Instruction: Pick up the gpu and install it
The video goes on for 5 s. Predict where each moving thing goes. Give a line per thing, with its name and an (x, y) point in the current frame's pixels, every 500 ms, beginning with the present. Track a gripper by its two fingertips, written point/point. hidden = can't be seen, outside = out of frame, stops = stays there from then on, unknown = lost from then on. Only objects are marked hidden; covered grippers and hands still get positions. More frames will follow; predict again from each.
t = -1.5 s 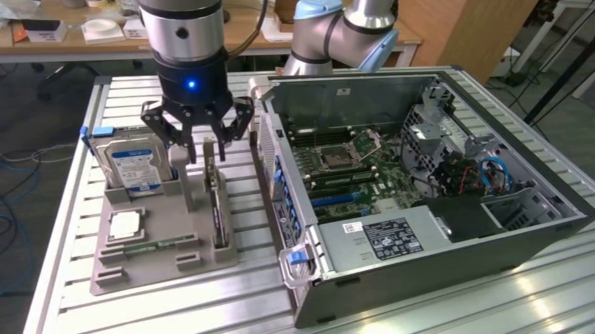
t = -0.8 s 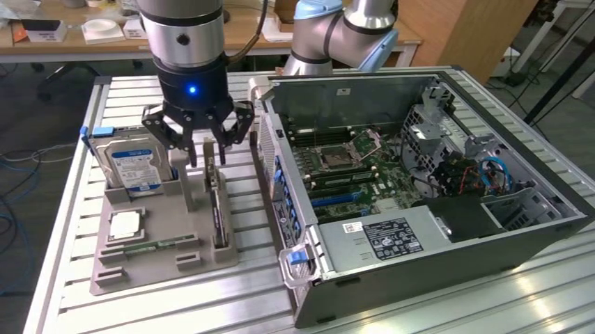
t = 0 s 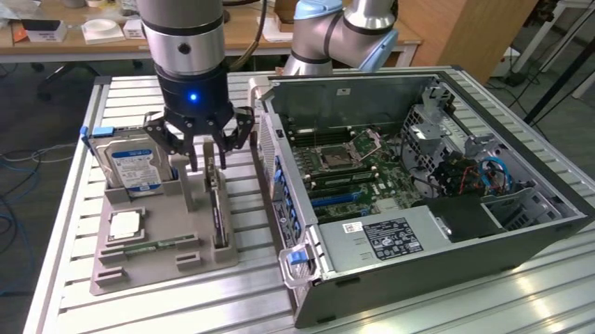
gripper: (222, 167)/(197, 169) (223, 170)/(197, 172) (223, 173)/(198, 175) (223, 176)/(198, 178) (224, 179)/(199, 181) (224, 183)/(199, 185) (224, 187)/(200, 189) (225, 190)/(201, 193) (225, 194)/(201, 196) (226, 198)/(202, 201) (226, 202)/(202, 205)

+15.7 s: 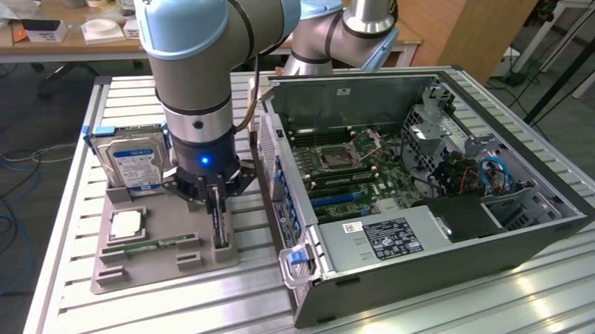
graphics card: (216, 201) (216, 201) (215, 198) (214, 193) (213, 187) (212, 180) (211, 173) (210, 167) stops
gripper: (222, 210)/(212, 211) (222, 210)/(212, 211) (222, 207)/(211, 209) (221, 201)/(211, 202) (221, 194)/(209, 195) (220, 184)/(208, 186) (219, 178)/(207, 179) (218, 172)/(206, 173) stops

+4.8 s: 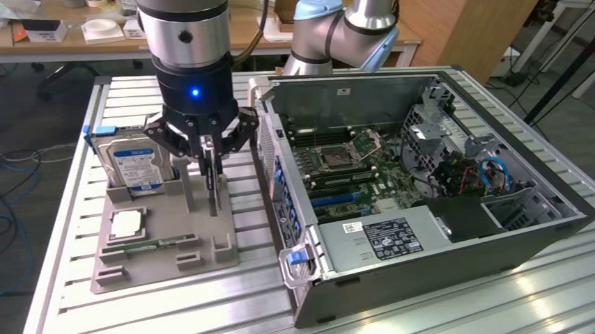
graphics card: (210, 167) (210, 162) (208, 155) (207, 143) (205, 131) (204, 119) (207, 116) (211, 113) (221, 112) (233, 111) (245, 110)
gripper: (218, 172)/(206, 173) (218, 170)/(206, 171) (217, 160)/(204, 161) (215, 148)/(203, 149) (214, 135)/(201, 136) (213, 121)/(199, 122) (212, 114)/(198, 114) (216, 113)/(202, 114) (229, 112)/(215, 113) (241, 111)/(227, 112) (251, 110)/(238, 111)

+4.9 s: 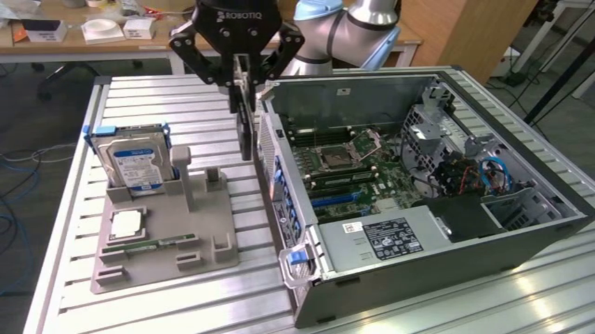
graphics card: (243, 110) (255, 110) (266, 109) (277, 108) (288, 108) (299, 107) (310, 106) (322, 106) (332, 105) (341, 105) (348, 104)
gripper: (249, 110)/(235, 111) (260, 109)/(247, 110) (271, 108)/(258, 110) (282, 107)/(269, 109) (292, 107)/(280, 108) (303, 106)/(291, 107) (314, 105)/(302, 106) (325, 104)/(314, 105) (337, 103)/(326, 104) (351, 102)/(340, 103) (359, 101)/(349, 102)

